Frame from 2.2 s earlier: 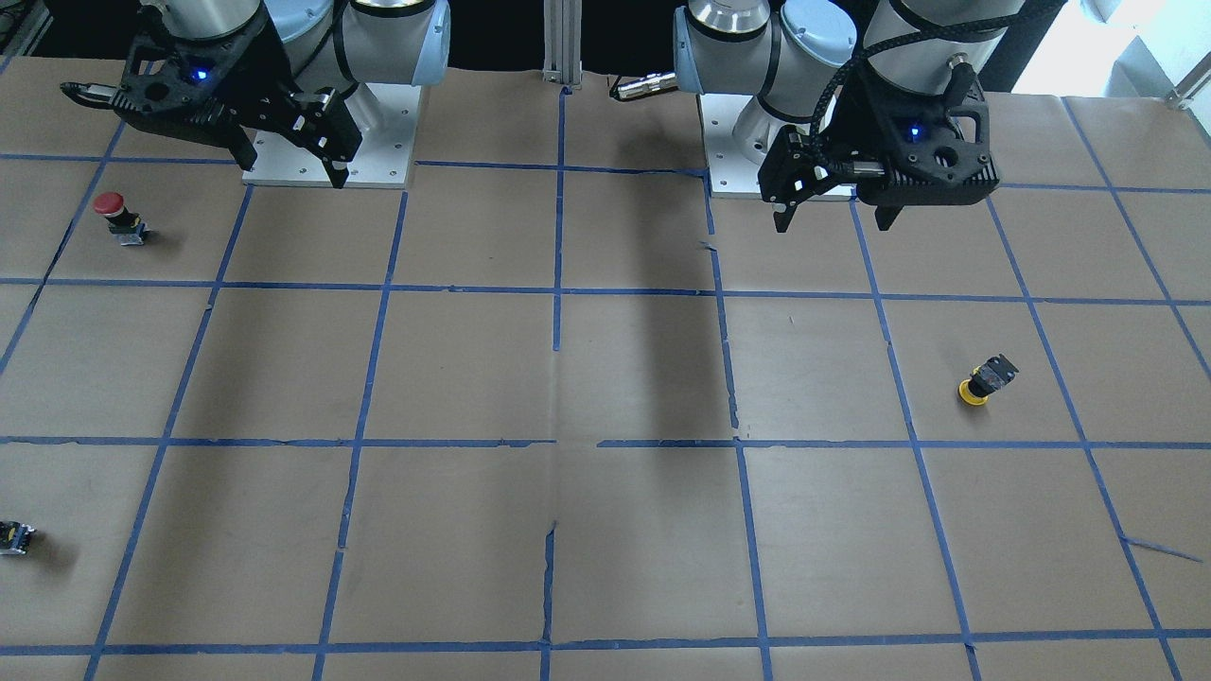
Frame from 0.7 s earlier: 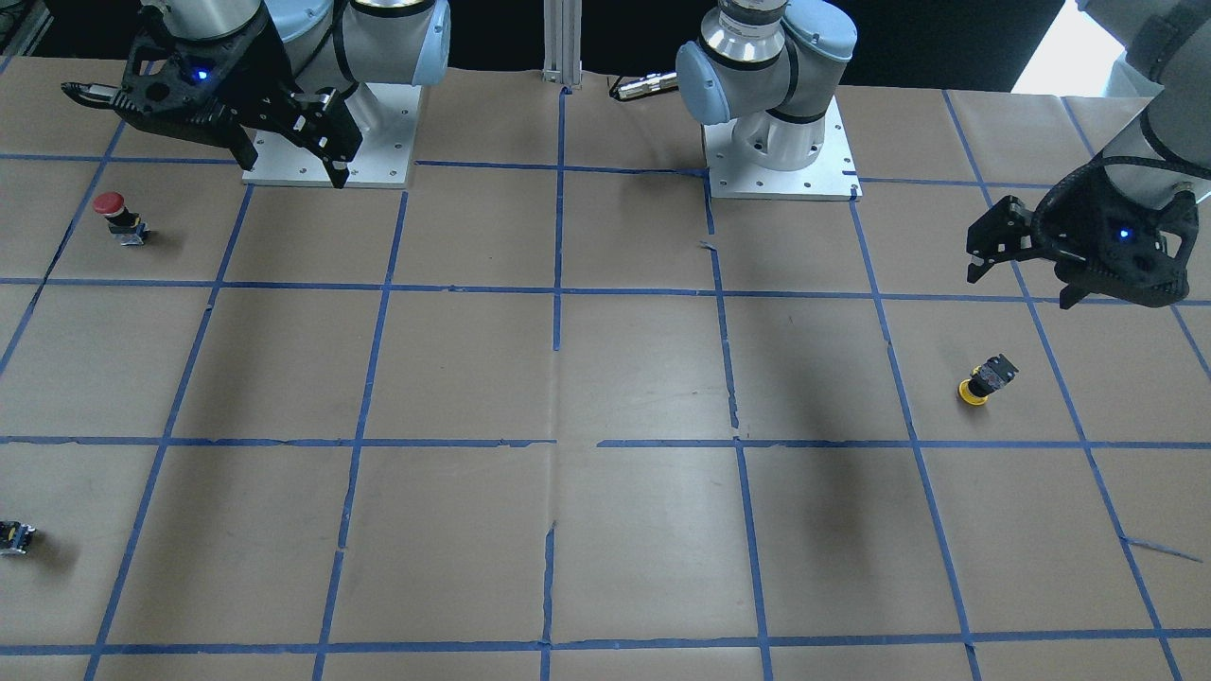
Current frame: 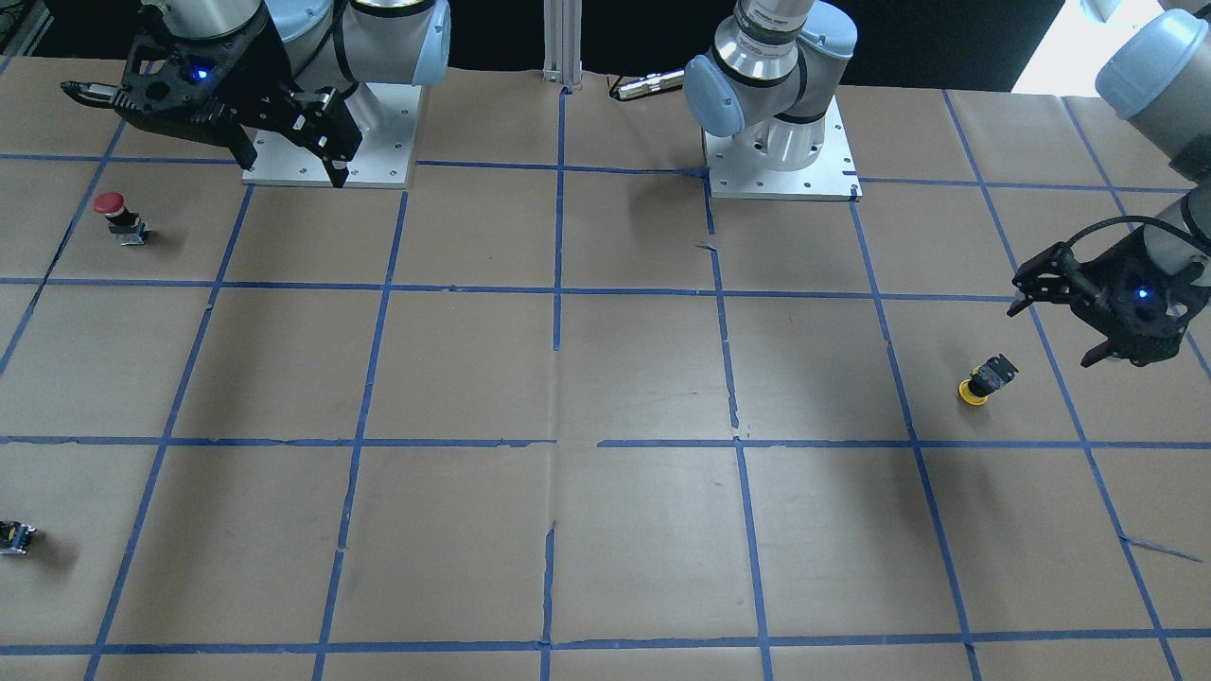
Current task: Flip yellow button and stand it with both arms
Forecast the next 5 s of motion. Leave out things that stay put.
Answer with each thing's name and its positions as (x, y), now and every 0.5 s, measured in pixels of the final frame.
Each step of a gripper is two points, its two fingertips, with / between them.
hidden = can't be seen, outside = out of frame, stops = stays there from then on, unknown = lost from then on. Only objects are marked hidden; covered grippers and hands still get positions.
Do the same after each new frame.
yellow push button: (986, 380) (986, 380) (986, 380) (986, 380) (988, 381) (993, 382) (998, 384) (932, 343) (831, 280) (720, 209) (592, 123)
robot's left gripper: (1078, 357)/(1010, 312) (1057, 387)/(1008, 330) (1029, 397)/(982, 345) (1011, 391)/(964, 342) (1011, 397)/(966, 351) (1006, 395)/(973, 361) (1005, 391)/(983, 369) (994, 379)/(971, 355) (875, 311)/(855, 284) (718, 216)/(704, 185) (583, 129)/(577, 86)
robot's right gripper: (338, 183)/(254, 166) (338, 183)/(255, 166) (342, 185)/(260, 168) (342, 185)/(261, 168) (343, 184)/(262, 167) (343, 184)/(261, 167) (341, 185)/(260, 168) (341, 188)/(260, 170) (354, 201)/(297, 176) (374, 194)/(361, 165) (404, 143)/(420, 107)

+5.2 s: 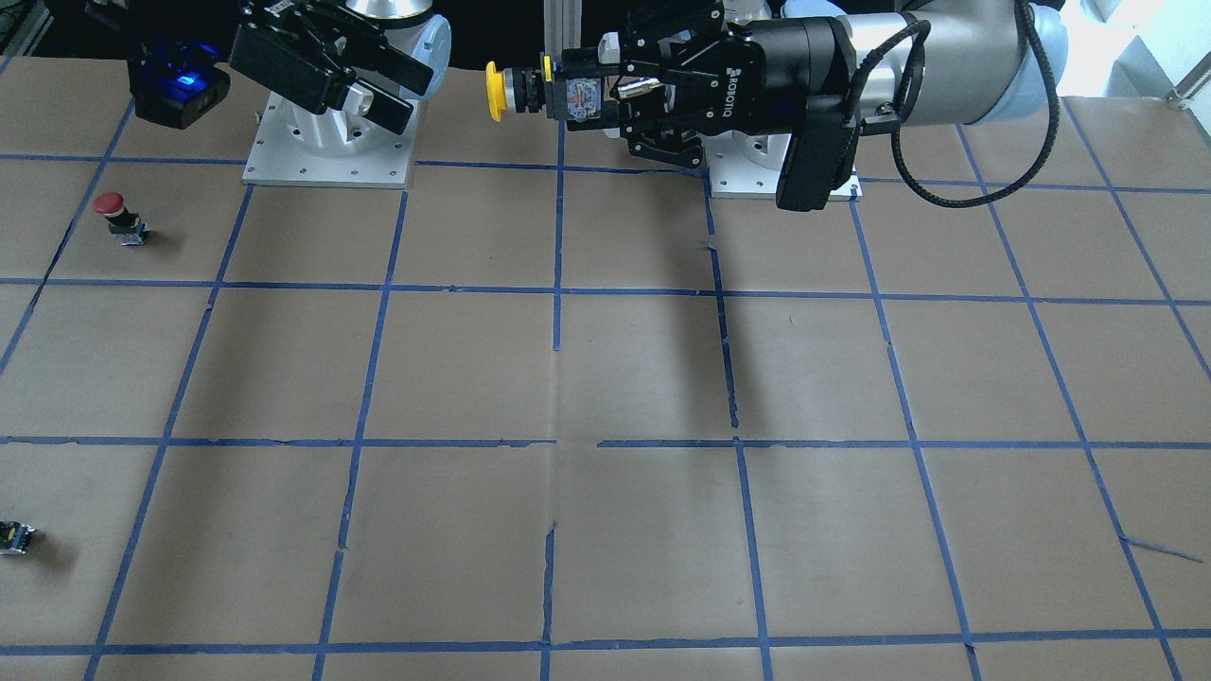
yellow push button: (545, 91) (541, 88) (537, 86) (534, 85) (532, 85) (530, 85) (507, 92) (428, 182) (346, 258) (263, 270) (179, 283)
robot's left gripper: (564, 113)/(560, 67) (554, 105)/(552, 58) (554, 106)/(552, 59) (554, 105)/(552, 58) (554, 106)/(552, 59) (555, 107)/(552, 57) (571, 121)/(569, 25) (589, 149)/(568, 60) (673, 245)/(613, 197) (742, 272)/(665, 243) (844, 253)/(754, 240)
robot's right gripper: (409, 121)/(429, 85) (413, 81)/(443, 49) (443, 102)/(464, 69) (492, 115)/(506, 79) (500, 122)/(512, 87) (516, 109)/(521, 93) (490, 123)/(497, 108) (368, 210)/(382, 198) (335, 284)/(331, 275) (261, 286)/(237, 287) (193, 286)/(165, 296)

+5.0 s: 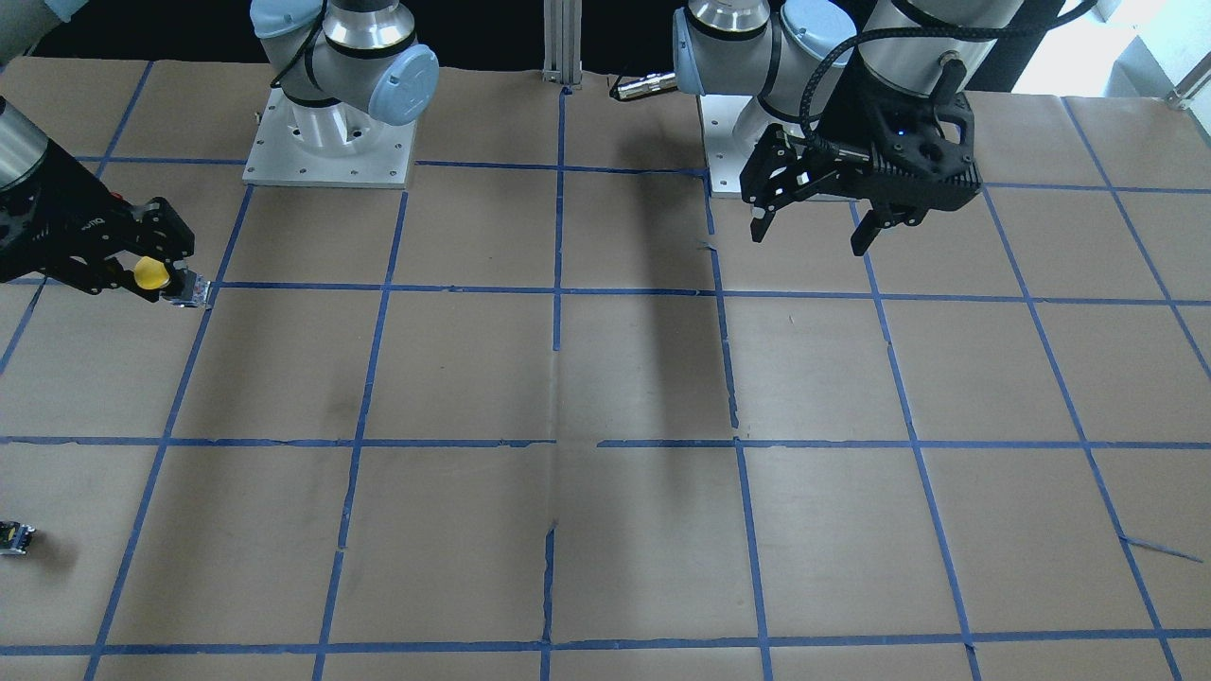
yellow push button: (172, 284) (120, 311) (67, 338) (55, 352) (59, 361) stops
robot's left gripper: (848, 252)/(758, 239) (883, 229)/(790, 219) (889, 234)/(797, 228) stops
robot's right gripper: (188, 286)/(160, 298) (122, 312)/(95, 330) (77, 331)/(54, 352) (78, 349)/(55, 370) (81, 350)/(60, 371) (87, 335)/(44, 378) (75, 329)/(17, 379) (28, 296)/outside (72, 240)/outside (155, 222)/(75, 213) (264, 202)/(186, 179)

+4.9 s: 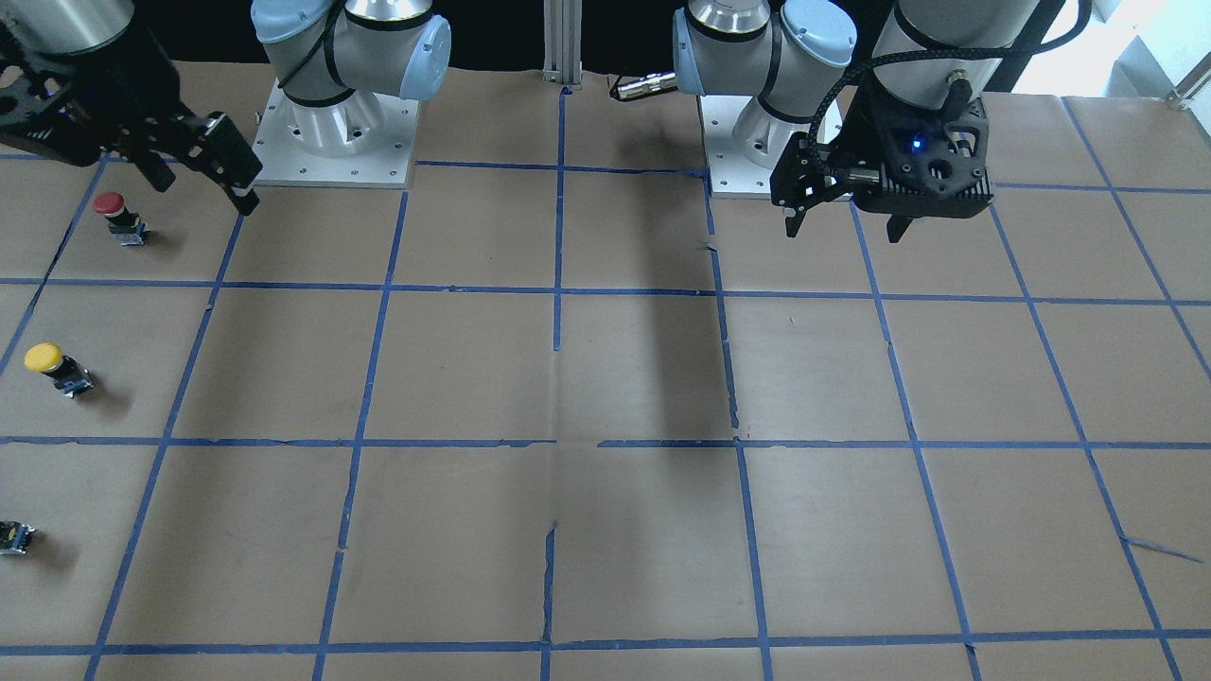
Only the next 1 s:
robot's right gripper: (244, 209)/(167, 188) (305, 183)/(224, 160) (337, 181)/(253, 163)

